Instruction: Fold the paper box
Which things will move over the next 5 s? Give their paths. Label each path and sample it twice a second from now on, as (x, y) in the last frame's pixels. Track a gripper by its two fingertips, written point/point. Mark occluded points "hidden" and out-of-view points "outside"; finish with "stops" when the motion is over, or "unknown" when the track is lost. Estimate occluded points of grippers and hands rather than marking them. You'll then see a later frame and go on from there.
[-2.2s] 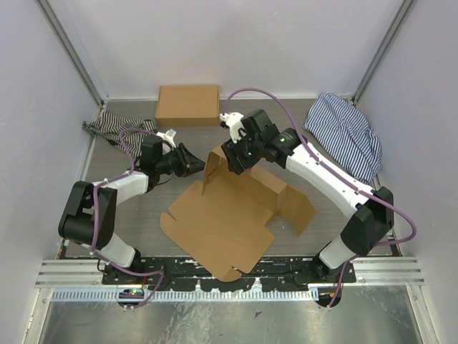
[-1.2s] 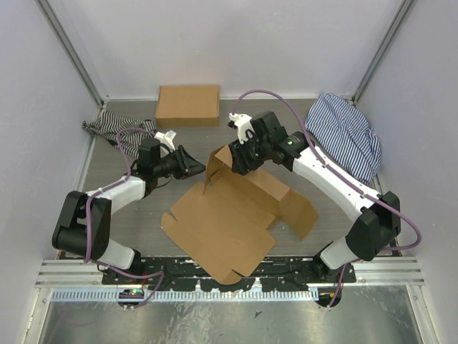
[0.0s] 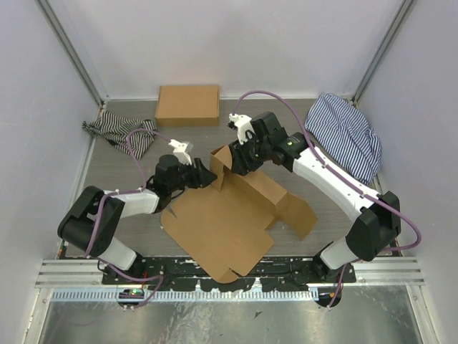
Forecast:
brown cardboard box with flaps: (235, 214) (235, 213) (235, 211) (234, 209) (233, 205) (234, 203) (234, 201) (233, 200) (232, 201) (228, 205) (229, 209)
robot's left gripper: (208, 174)/(216, 175) (211, 168)/(219, 169) (211, 170)/(219, 172) (213, 165)/(221, 167) (218, 163)/(223, 164) (216, 162)/(224, 164) (216, 161)/(223, 162) (217, 159)/(224, 160) (212, 155)/(220, 156) (211, 128)/(217, 130) (212, 141)/(216, 142)
robot's right gripper: (232, 171)/(240, 165) (232, 170)/(242, 163) (235, 166)/(246, 159) (236, 163)/(247, 156) (237, 160)/(248, 154) (239, 156)/(250, 150) (247, 152)/(258, 146) (267, 148)/(268, 148) (267, 150)/(267, 150) (263, 151)/(263, 151) (255, 154)/(256, 154)

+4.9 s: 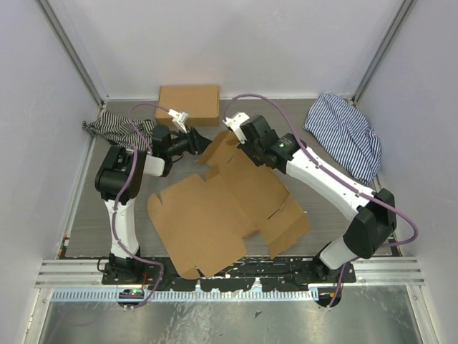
brown cardboard box with flaps: (227, 208) (238, 217) (235, 221) (234, 226) (231, 228) (227, 230) stops
robot's left gripper: (211, 141)/(216, 142) (212, 159)/(214, 160) (219, 161)/(221, 163) (218, 166)/(220, 168) (218, 166)/(220, 168) (212, 172)/(215, 175) (207, 171)/(211, 174) (204, 174)/(209, 177) (208, 179)/(214, 182) (207, 180)/(214, 184) (195, 179)/(204, 182)
robot's right gripper: (257, 153)/(257, 153) (259, 155)/(259, 155) (255, 160)/(255, 160) (254, 164)/(255, 164) (253, 165)/(253, 164) (245, 174)/(245, 174) (238, 178)/(239, 177) (235, 180)/(235, 180) (233, 181)/(233, 181) stops

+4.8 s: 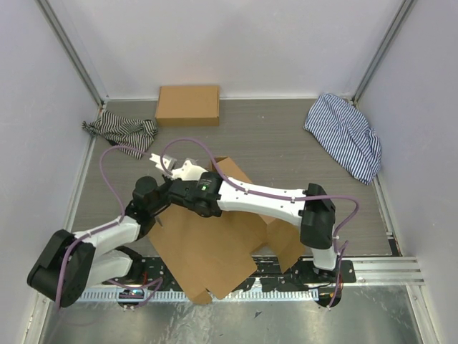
robot's left gripper: (197, 179)/(206, 182) (197, 183)/(205, 186) (200, 190)/(209, 193) (203, 190)/(203, 190) (206, 196)/(206, 196) (207, 195)/(216, 198) (210, 190)/(218, 194) (198, 194)/(208, 197) (177, 189)/(195, 191) (167, 181)/(185, 181) (161, 163)/(172, 156)
robot's right gripper: (233, 182)/(233, 182) (231, 184)/(231, 184) (227, 187)/(228, 186) (228, 187)/(228, 187) (227, 188)/(227, 187) (223, 190)/(223, 189) stops

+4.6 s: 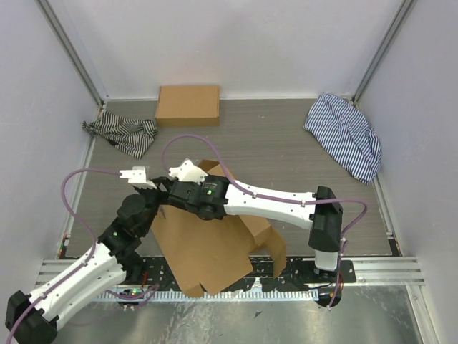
robot's left gripper: (163, 178)/(181, 178) (169, 161)/(179, 155) (201, 161)/(206, 160) (205, 171)/(210, 173) (203, 177)/(210, 179) (202, 180)/(212, 184) (205, 187)/(215, 192) (210, 191)/(222, 197) (212, 187)/(220, 191) (218, 187)/(218, 187) (217, 179)/(227, 186)

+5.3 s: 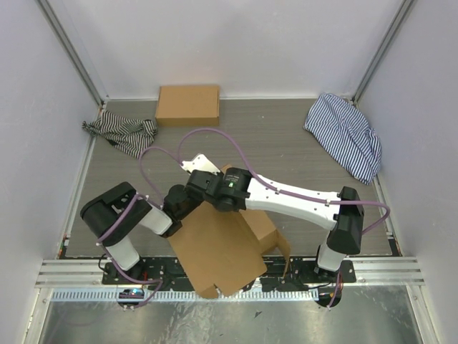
brown cardboard box with flaps: (224, 231) (231, 232) (228, 214) (226, 211) (217, 216) (214, 215) (217, 213) (216, 214) (215, 216) (214, 217) (220, 215)
robot's left gripper: (226, 179)/(226, 179) (220, 179)/(220, 179) (189, 179)/(189, 179) (190, 174)/(190, 174) (176, 182)/(176, 182) (166, 182)/(166, 182) (171, 180)/(171, 180) (174, 181)/(174, 181) stops
robot's right gripper: (227, 194)/(230, 191) (223, 188)/(250, 171) (247, 165)/(278, 164) (255, 169)/(286, 171) (266, 166)/(285, 166) (304, 146)/(307, 147) (282, 163)/(285, 163) (266, 171)/(270, 170) (253, 187)/(262, 183) (245, 188)/(252, 184) (251, 180)/(253, 180)

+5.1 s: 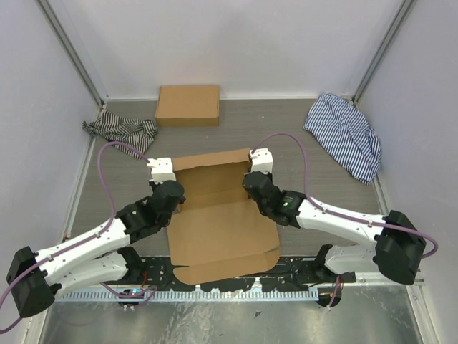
brown cardboard box with flaps: (221, 215) (220, 214) (217, 211) (218, 207) (214, 204) (210, 202) (210, 202) (210, 201) (207, 194) (201, 192) (198, 199)
robot's left gripper: (175, 184)/(175, 184) (175, 181)/(175, 181) (176, 183)/(180, 183) (172, 178)/(181, 178) (169, 179)/(177, 178) (167, 181)/(176, 180) (168, 187)/(176, 187) (169, 196)/(176, 196) (168, 196)/(175, 196) (172, 197)/(178, 197) (176, 197)/(182, 196)
robot's right gripper: (253, 179)/(254, 178) (255, 177)/(257, 177) (257, 180)/(259, 180) (267, 184)/(268, 184) (259, 199)/(261, 200) (231, 184)/(251, 194) (255, 150)/(275, 149) (237, 150)/(252, 144) (247, 165)/(248, 165) (265, 201)/(266, 201) (235, 187)/(256, 195)

